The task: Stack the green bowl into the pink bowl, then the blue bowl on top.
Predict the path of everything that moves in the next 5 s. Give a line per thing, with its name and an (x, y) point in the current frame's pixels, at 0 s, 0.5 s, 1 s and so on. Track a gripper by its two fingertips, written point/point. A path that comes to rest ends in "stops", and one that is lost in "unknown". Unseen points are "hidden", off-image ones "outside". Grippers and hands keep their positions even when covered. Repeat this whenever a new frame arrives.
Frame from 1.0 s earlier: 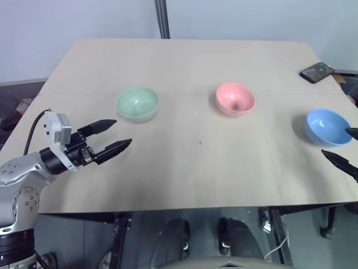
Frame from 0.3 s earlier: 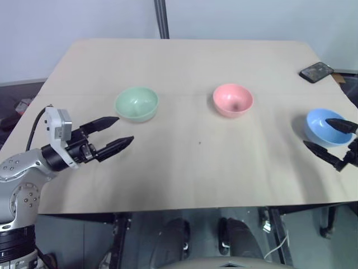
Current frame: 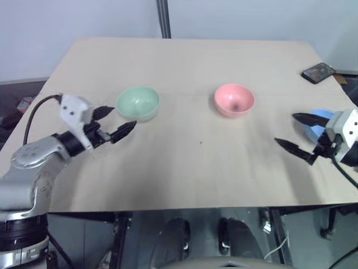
pink bowl: (234, 100) (234, 100) (225, 99) (229, 100) (230, 97) (208, 130) (204, 136) stops
green bowl: (137, 104) (137, 104) (129, 106) (132, 105) (132, 105) (132, 105) (134, 104) (136, 104) hidden (149, 112) (149, 112)
blue bowl: (328, 127) (328, 127) (321, 123) (325, 125) (325, 125) (325, 125) (326, 126) stops
left gripper: (115, 108)/(137, 121) (139, 110)/(154, 127) (157, 101)/(172, 123) (147, 115)/(160, 138) (141, 120)/(157, 143) (125, 116)/(144, 134) (129, 112)/(146, 127) (143, 108)/(152, 120) (188, 107)/(190, 114) (158, 108)/(168, 122) (153, 119)/(162, 135)
right gripper: (292, 115)/(274, 138) (255, 120)/(242, 147) (261, 105)/(244, 126) (233, 103)/(224, 121) (225, 111)/(219, 117) (209, 141)/(210, 158) (225, 129)/(220, 154) (256, 109)/(241, 135) (270, 110)/(252, 134) (276, 110)/(256, 134) (270, 109)/(253, 136)

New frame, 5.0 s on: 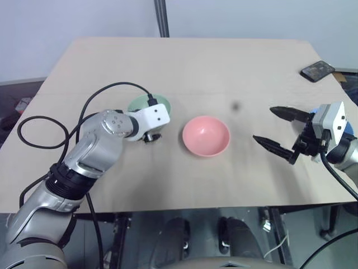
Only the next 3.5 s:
green bowl: (149, 112) (148, 105) (211, 106) (212, 133) (208, 133) (206, 133) (203, 133) (207, 133)
blue bowl: (329, 127) (329, 127) (329, 127) (329, 127) (328, 127) (326, 126) (301, 106) (229, 117)
left gripper: (153, 119)/(162, 135) (158, 120)/(161, 126) (208, 126)/(213, 134) (209, 125)/(207, 152) (195, 126)/(198, 151) (187, 127)/(191, 152) (178, 127)/(185, 151) (169, 130)/(179, 151)
right gripper: (270, 109)/(253, 136) (269, 113)/(253, 142) (287, 108)/(266, 136) (302, 115)/(279, 136) (320, 128)/(300, 136) (319, 134)/(303, 137) (289, 116)/(278, 119) (222, 131)/(215, 138)

